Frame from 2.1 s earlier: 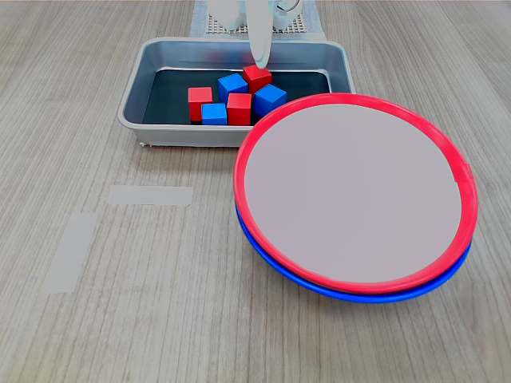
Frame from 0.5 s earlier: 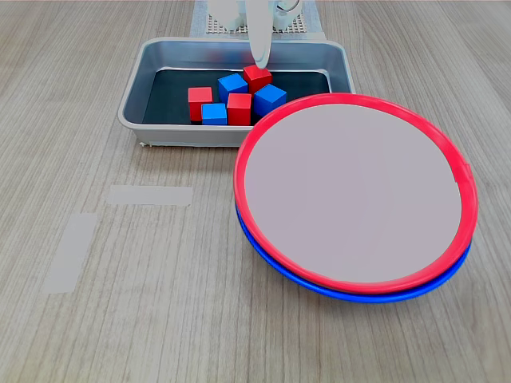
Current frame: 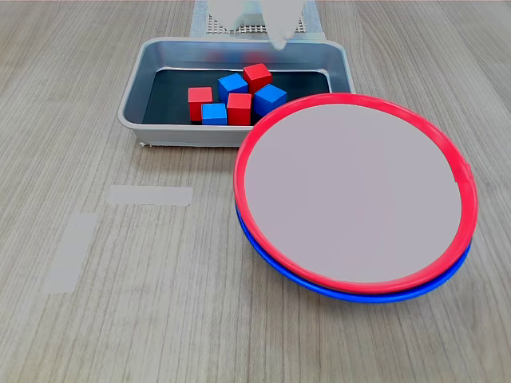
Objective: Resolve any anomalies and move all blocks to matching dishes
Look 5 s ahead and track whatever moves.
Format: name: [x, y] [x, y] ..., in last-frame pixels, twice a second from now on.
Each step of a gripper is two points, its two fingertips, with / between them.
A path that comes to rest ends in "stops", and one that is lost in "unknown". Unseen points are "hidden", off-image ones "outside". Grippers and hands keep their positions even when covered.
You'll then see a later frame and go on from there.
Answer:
red-rimmed dish: [355, 193] [355, 193] [358, 195] [316, 168] [263, 133] [201, 129] [101, 246] stops
white robot gripper: [276, 45]/[280, 49] [303, 104]/[321, 114] [304, 112]/[324, 127] [277, 83]/[291, 99] [244, 43]/[249, 59] [200, 29]/[197, 45] [114, 117]/[105, 130] [112, 93]/[108, 93] [117, 120]/[111, 128] [117, 145]/[110, 157] [128, 134]/[122, 144]

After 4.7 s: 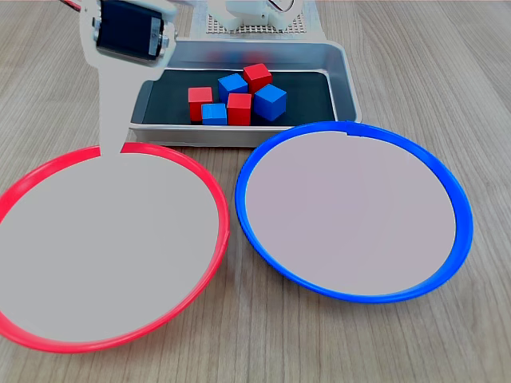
red-rimmed dish: [105, 247] [104, 241] [103, 235] stops
red block: [200, 104] [200, 104] [200, 104] [200, 104] [200, 104] [199, 103] [198, 102] [162, 189] [127, 275] [101, 261] [101, 261]
blue block: [214, 119] [214, 119] [214, 119] [214, 119] [216, 119] [226, 120] [236, 120] stops
red block: [239, 110] [239, 110] [239, 110] [239, 110] [240, 110] [246, 109] [252, 109] stops
white robot gripper: [117, 152]/[109, 165] [135, 121]/[131, 130] [152, 91]/[152, 96] [171, 81]/[181, 90] [180, 86]/[195, 101] [186, 91]/[202, 109] [192, 96]/[208, 117] [169, 130]/[175, 154] [145, 165]/[142, 191] [181, 97]/[211, 110] [203, 112]/[238, 121]

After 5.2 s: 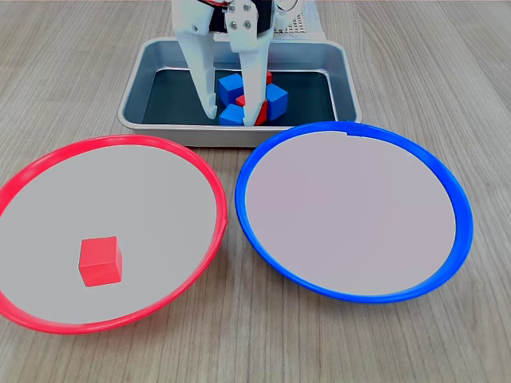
blue block: [236, 120] [269, 105] [342, 175] [339, 241] stops
red block: [252, 109] [259, 102] [259, 102] [259, 102] [259, 102] [259, 102] [256, 101] [231, 81] [179, 172] [145, 245] [145, 245]
blue block: [272, 101] [283, 93] stops
white robot gripper: [212, 118]/[249, 125] [252, 105]/[282, 118] [316, 145]/[348, 163] [278, 97]/[309, 108] [234, 75]/[262, 87] [236, 102]/[271, 114] [242, 105]/[269, 115] [222, 85]/[238, 102] [166, 121]/[167, 141] [165, 72]/[167, 85] [212, 62]/[212, 80]

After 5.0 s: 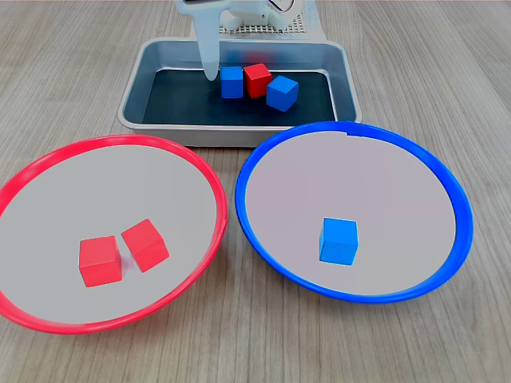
blue block: [339, 241] [339, 241] [339, 241] [339, 241] [339, 243] [341, 250] [341, 250] [341, 250] [341, 250] [341, 250] [350, 253]
blue block: [232, 82] [232, 82] [236, 85] [243, 74] [337, 177] [366, 227] stops
blue block: [283, 93] [283, 93] [283, 93] [283, 93] [283, 93] [283, 93] [283, 93] [283, 93] [281, 93] [323, 71] [325, 158]
white robot gripper: [212, 62]/[212, 80] [220, 77]/[220, 98] [236, 85]/[237, 105] [237, 76]/[248, 95] [313, 150]/[349, 172] [293, 112]/[327, 121] [250, 76]/[284, 90] [259, 95]/[295, 109] [268, 93]/[294, 107] [311, 73]/[343, 90] [305, 119]/[338, 133]

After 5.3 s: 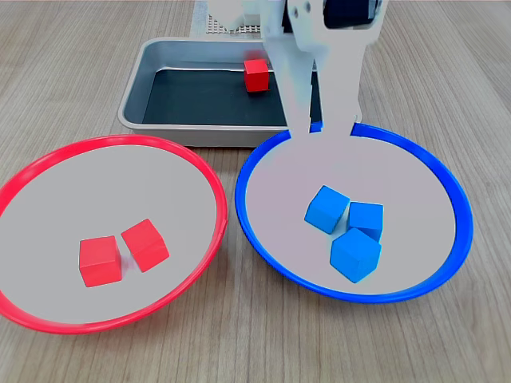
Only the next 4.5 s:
red block: [256, 75] [256, 75] [256, 75] [251, 75] [220, 73] [91, 187] [97, 209] [100, 223] stops
white robot gripper: [302, 146]/[335, 159] [236, 44]/[248, 59] [242, 65]/[259, 87] [241, 68]/[255, 87] [219, 69]/[221, 86] [101, 166]/[81, 195] [187, 83]/[180, 96] [244, 45]/[245, 49] [251, 63]/[252, 67] [252, 64]/[252, 67]

